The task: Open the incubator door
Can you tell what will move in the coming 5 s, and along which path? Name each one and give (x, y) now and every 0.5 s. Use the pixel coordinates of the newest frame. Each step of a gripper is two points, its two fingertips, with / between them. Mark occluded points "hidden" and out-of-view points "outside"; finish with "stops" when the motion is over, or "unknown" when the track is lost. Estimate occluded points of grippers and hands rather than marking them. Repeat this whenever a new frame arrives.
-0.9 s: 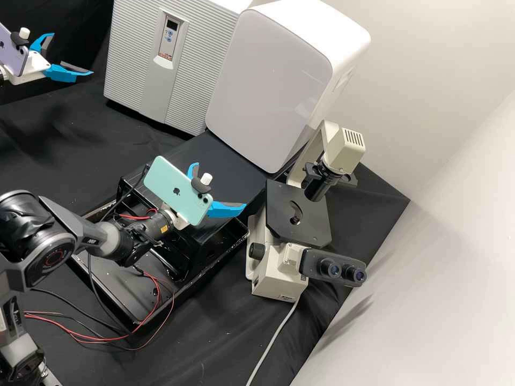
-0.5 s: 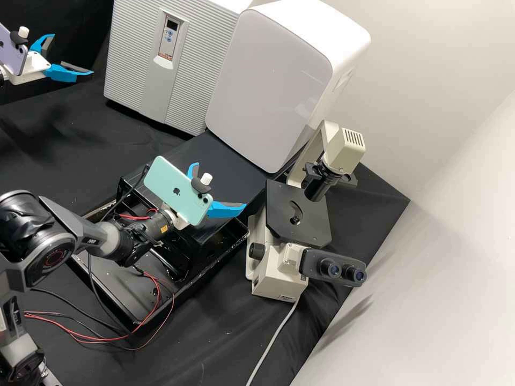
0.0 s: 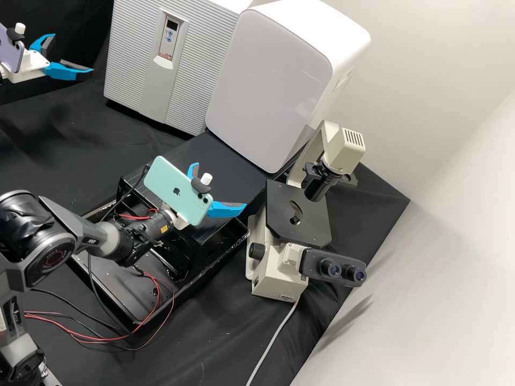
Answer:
left gripper: (93, 70)/(56, 35) (98, 57)/(61, 20) (113, 60)/(86, 28) (128, 54)/(108, 20) (134, 56)/(114, 22) (137, 59)/(115, 27) (139, 56)/(117, 23) (140, 52)/(119, 19) (139, 52)/(118, 20) (138, 48)/(118, 19) (137, 44)/(119, 20)

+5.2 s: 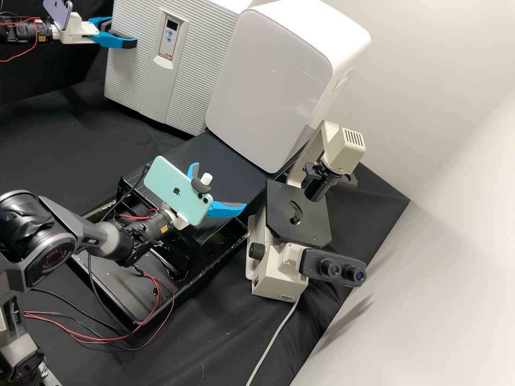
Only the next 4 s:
ribbed light grey incubator door: (167, 58) (167, 59) (166, 59) (165, 61) (163, 66) (169, 76) (179, 86) stops
left gripper: (137, 43)/(120, 20) (132, 42)/(117, 23) (127, 42)/(115, 27) (123, 44)/(112, 30) (115, 57)/(107, 45) (106, 79)/(103, 66) (95, 74)/(91, 59) (84, 47)/(70, 28) (78, 41)/(56, 15)

